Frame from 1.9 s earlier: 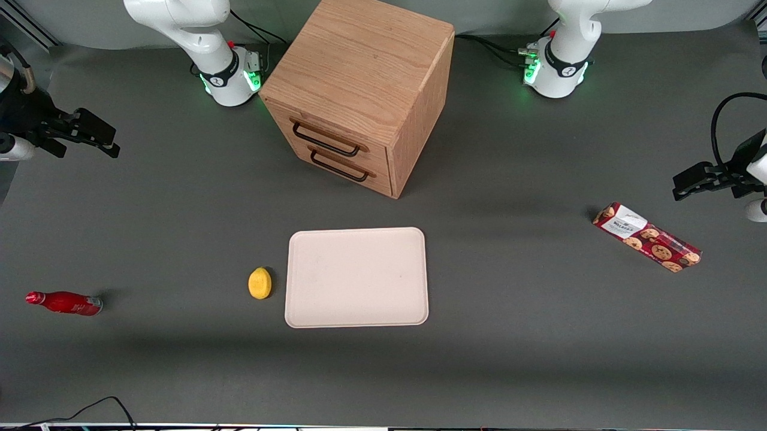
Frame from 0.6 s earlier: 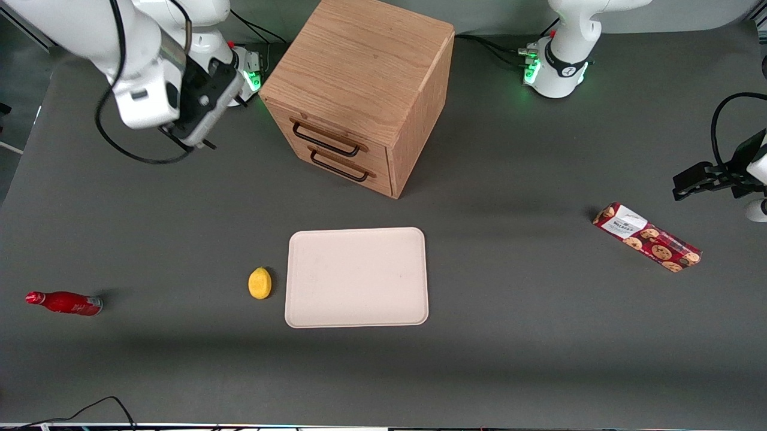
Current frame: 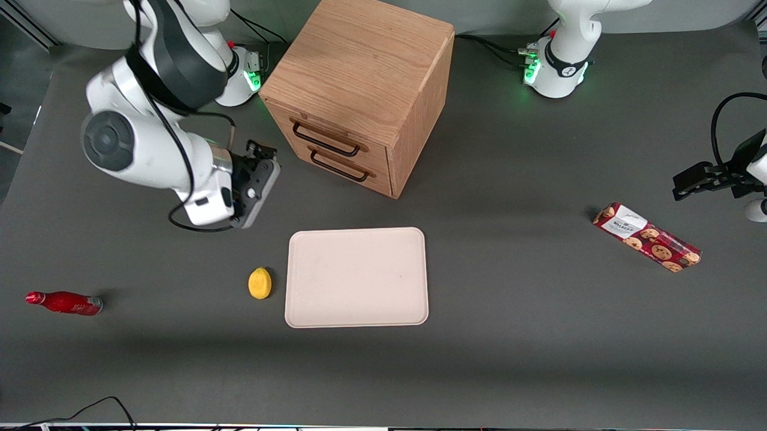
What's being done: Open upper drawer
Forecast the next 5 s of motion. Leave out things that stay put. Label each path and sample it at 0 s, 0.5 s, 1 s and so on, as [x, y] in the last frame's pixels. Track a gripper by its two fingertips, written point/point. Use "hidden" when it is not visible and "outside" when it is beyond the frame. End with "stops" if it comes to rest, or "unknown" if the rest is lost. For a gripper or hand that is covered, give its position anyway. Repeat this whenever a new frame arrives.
gripper: [258, 204]/[278, 167] [289, 192]/[305, 154] [306, 174]/[322, 138] [302, 168]/[320, 135] [306, 168]/[324, 136] [307, 168]/[326, 136] [303, 170]/[322, 139] [301, 172]/[321, 141] [304, 171]/[324, 140] stops

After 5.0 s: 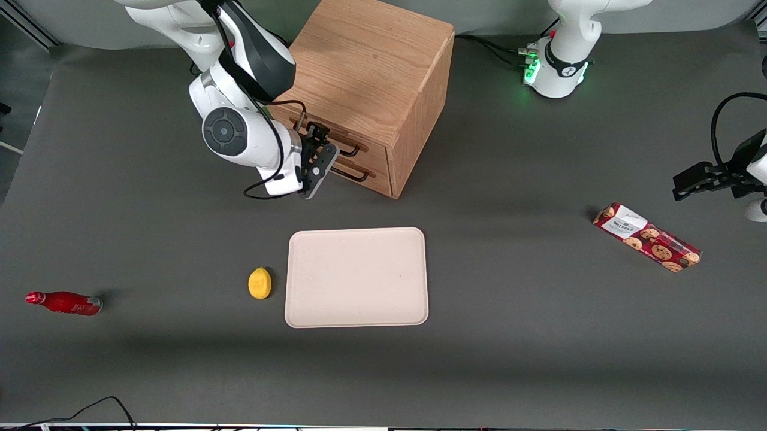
upper wooden drawer with black handle: [349, 101] [343, 111] [338, 121] [330, 133] [322, 147] [317, 157] [314, 162] [312, 167] [310, 171] stops
gripper: [307, 174]/[326, 143] [303, 179]/[321, 148] [291, 190]/[310, 159] [278, 207]/[297, 176] [265, 219]/[285, 188] [255, 227]/[274, 195] [253, 235]/[271, 202] [250, 240]/[269, 208] [244, 246]/[262, 212] [236, 251]/[252, 217] [230, 249]/[247, 215]

